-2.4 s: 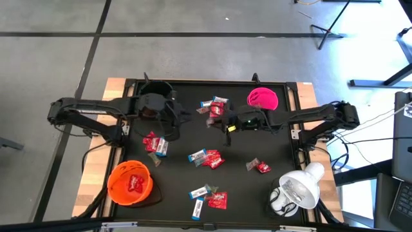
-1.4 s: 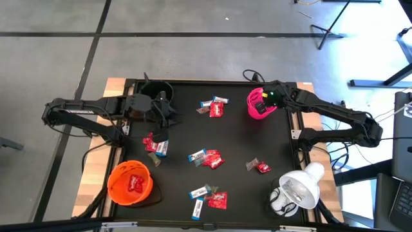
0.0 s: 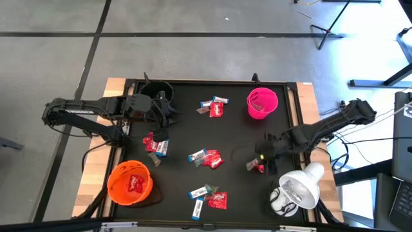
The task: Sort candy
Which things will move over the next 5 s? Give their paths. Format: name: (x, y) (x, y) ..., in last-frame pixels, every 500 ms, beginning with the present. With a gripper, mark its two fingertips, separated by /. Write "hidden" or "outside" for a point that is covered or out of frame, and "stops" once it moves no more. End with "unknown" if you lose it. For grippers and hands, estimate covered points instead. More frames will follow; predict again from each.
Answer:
small red candy packet: (263, 168) (259, 167) (258, 166) (256, 164) (239, 144) (220, 132) (212, 128) (208, 128) (172, 131) (142, 157) (138, 173)
left gripper: (182, 113)/(182, 122) (183, 117)/(181, 125) (184, 119)/(182, 128) (185, 120)/(183, 128) (197, 125)/(195, 133) (209, 124)/(209, 137) (211, 123)/(211, 134) (207, 127)/(207, 130) (169, 130)/(168, 132) (140, 155)/(138, 156) (136, 170)/(134, 171)
right gripper: (256, 159)/(261, 169) (254, 160)/(257, 171) (255, 164)/(256, 168) (254, 162)/(256, 165) (239, 144)/(239, 147) (222, 133)/(222, 135) (214, 129)/(214, 132) (212, 126)/(211, 132) (219, 120)/(219, 134) stops

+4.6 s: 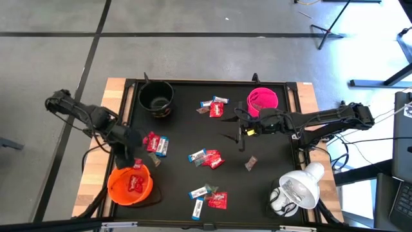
small red candy packet: (136, 164) (138, 176) (139, 182) stops
brown candy in clear wrapper: (251, 163) (251, 163) (251, 163) (251, 163) (251, 163) (251, 163) (251, 161) (247, 151) (255, 129) (262, 107) (264, 100)
left gripper: (135, 161)/(133, 162) (136, 173)/(135, 173) (143, 173)/(129, 178) (150, 153)/(140, 166) (164, 138)/(159, 150) (173, 133)/(172, 142) stops
right gripper: (220, 121)/(221, 134) (220, 121)/(221, 135) (220, 122)/(220, 135) (236, 131)/(240, 143) (246, 146)/(252, 157) (250, 157)/(255, 164) (251, 159)/(253, 161) (249, 150)/(250, 152) (255, 128)/(257, 131) (261, 107)/(263, 109) (262, 99)/(265, 105)

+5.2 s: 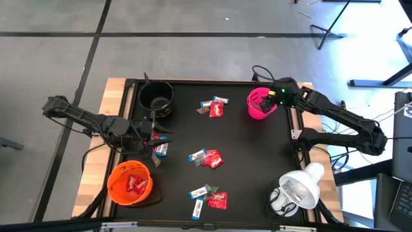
small red candy packet: (216, 162) (216, 162) (216, 162) (216, 162) (216, 162) (214, 158) (207, 151) (197, 141) (194, 130) (193, 132) (193, 140)
left gripper: (174, 132)/(173, 140) (174, 132)/(173, 140) (174, 132)/(173, 140) (174, 132)/(173, 140) (174, 132)/(173, 140) (174, 132)/(173, 140) (174, 132)/(173, 140) (177, 129)/(175, 138) (183, 126)/(183, 137) (187, 127)/(188, 141) (189, 130)/(189, 147)
right gripper: (261, 101)/(265, 108) (244, 110)/(247, 118) (227, 119)/(228, 128) (219, 142)/(222, 152) (213, 155)/(217, 164) (214, 156)/(216, 159) (209, 149)/(210, 152) (201, 140)/(201, 142) (198, 130)/(198, 132) (198, 131)/(198, 133) (198, 139)/(198, 140)

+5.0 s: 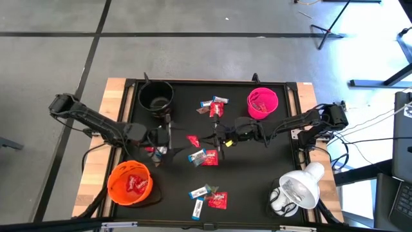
small red candy packet: (193, 140) (194, 143) (177, 151) (157, 162) (136, 172) (133, 177) (136, 176) (137, 175) stops
large red candy packet: (209, 158) (209, 158) (209, 158) (209, 158) (209, 158) (209, 158) (209, 158) (209, 158) (209, 157) (211, 153) (212, 148)
left gripper: (189, 130)/(189, 147) (191, 139)/(191, 145) (175, 149)/(174, 152) (155, 159)/(154, 161) (135, 168)/(133, 169) (135, 170)/(129, 176) (143, 156)/(140, 164) (152, 150)/(152, 158) (159, 152)/(159, 159) (165, 143)/(164, 150) (171, 141)/(171, 148)
right gripper: (198, 139)/(198, 140) (198, 140)/(198, 142) (200, 136)/(200, 140) (203, 130)/(203, 136) (207, 124)/(205, 133) (208, 129)/(208, 138) (207, 142)/(209, 152) (205, 150)/(208, 159) (205, 151)/(209, 160) (209, 149)/(211, 153) (210, 145)/(211, 148)

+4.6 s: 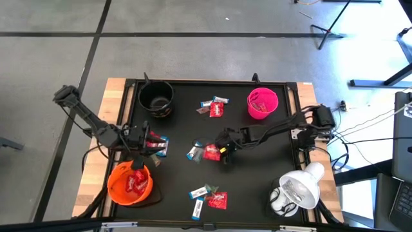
large red candy packet: (212, 152) (212, 148) (205, 135) (196, 132) (196, 131) (194, 131) (171, 140) (145, 161) (140, 174) (136, 184) (137, 185)
left gripper: (166, 141)/(165, 148) (173, 140)/(172, 148) (180, 137)/(180, 145) (187, 128)/(187, 135) (191, 131)/(191, 135) (189, 134)/(189, 136) (163, 139)/(162, 140) (140, 159)/(138, 160) (137, 167)/(132, 171) (137, 173)/(130, 179) (149, 166)/(144, 173)
right gripper: (210, 149)/(211, 151) (210, 144)/(211, 147) (208, 134)/(209, 137) (203, 133)/(203, 135) (202, 132)/(202, 135) (205, 126)/(205, 135) (207, 127)/(207, 138) (207, 126)/(207, 137) (207, 126)/(207, 136) (207, 130)/(208, 140) (209, 153)/(213, 162)

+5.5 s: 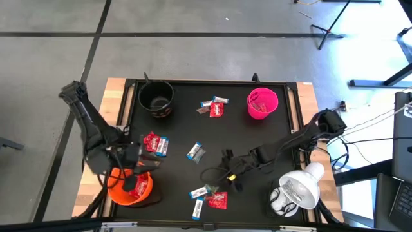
greenish candy in clear wrapper: (212, 189) (212, 189) (212, 189) (211, 187) (209, 183) (207, 164) (234, 128) (257, 99) (261, 103) hidden (263, 106)
left gripper: (160, 159)/(159, 168) (171, 154)/(169, 162) (180, 150)/(178, 157) (180, 153)/(179, 159) (181, 155)/(180, 162) (183, 148)/(182, 154) (184, 144)/(183, 151) (186, 140)/(185, 147) (186, 134)/(185, 140) (187, 136)/(186, 142) (188, 141)/(187, 147)
right gripper: (212, 175)/(218, 184) (210, 180)/(216, 189) (209, 184)/(215, 192) (211, 185)/(214, 190) (212, 183)/(213, 186) (209, 164)/(210, 167) (236, 128)/(237, 131) (257, 100)/(258, 103) (257, 102)/(260, 109) (243, 115)/(244, 124) (220, 152)/(224, 161)

